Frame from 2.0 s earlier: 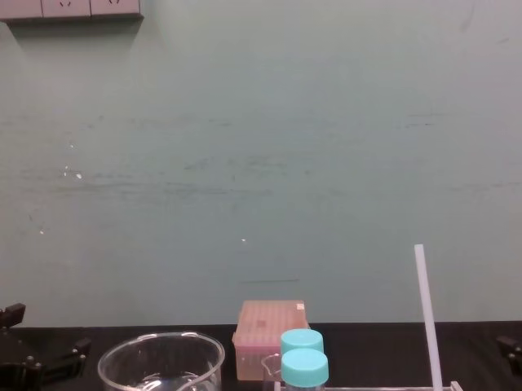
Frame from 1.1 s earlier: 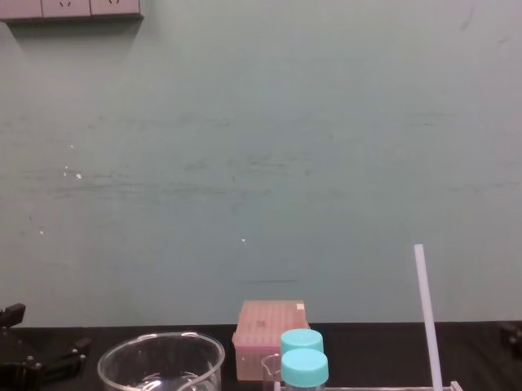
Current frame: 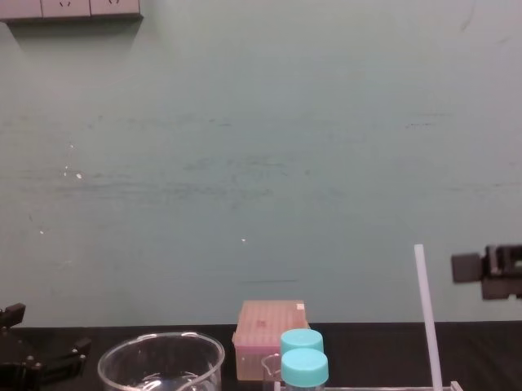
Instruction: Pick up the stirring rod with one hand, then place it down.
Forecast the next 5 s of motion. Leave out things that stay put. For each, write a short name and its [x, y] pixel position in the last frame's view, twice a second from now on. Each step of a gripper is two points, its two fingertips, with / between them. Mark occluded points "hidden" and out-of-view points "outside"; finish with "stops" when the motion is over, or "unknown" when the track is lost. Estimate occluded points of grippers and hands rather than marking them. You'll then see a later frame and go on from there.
white stirring rod: [434, 360] [434, 360] [434, 360] [434, 360] [434, 360] [433, 360] [432, 358] [439, 325] [444, 266] [438, 216] [431, 200]
right black gripper: [455, 269]/[484, 263] [417, 310]/[445, 301] [401, 312]/[430, 303] [394, 314]/[423, 305] [391, 315]/[418, 308] [400, 315]/[414, 310] [409, 313]/[413, 310] [416, 276]/[420, 274] [423, 215]/[426, 214] [420, 170]/[423, 171] [415, 155]/[418, 156]

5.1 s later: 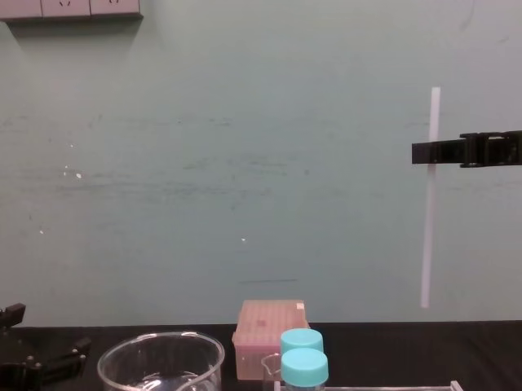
white stirring rod: [430, 198] [430, 198] [430, 198] [430, 198] [430, 198] [430, 198] [430, 198] [437, 203] [448, 211] [459, 218] [458, 249]
right black gripper: [414, 153]/[417, 155] [413, 154]/[416, 155] [413, 154]/[416, 155] [413, 154]/[416, 155] [413, 154]/[416, 155] [413, 154]/[416, 155] [413, 154]/[416, 155] [419, 156]/[422, 156] [429, 158]/[433, 158] [439, 161]/[443, 161] [436, 192]/[440, 190]

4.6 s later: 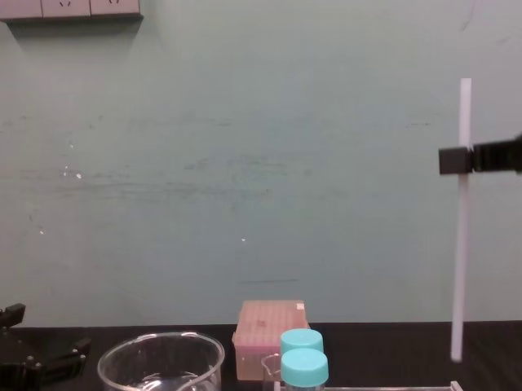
white stirring rod: [462, 220] [457, 256] [452, 292] [445, 327] [441, 352] [441, 361] [429, 364] [409, 367] stops
right black gripper: [441, 161]/[445, 161] [435, 199]/[439, 198] [429, 237]/[433, 234] [420, 275]/[425, 271] [415, 304]/[420, 299] [416, 314]/[420, 308] [410, 317]/[422, 305] [400, 322]/[424, 300] [396, 256]/[422, 247] [400, 129]/[422, 131] [440, 116]/[452, 120]

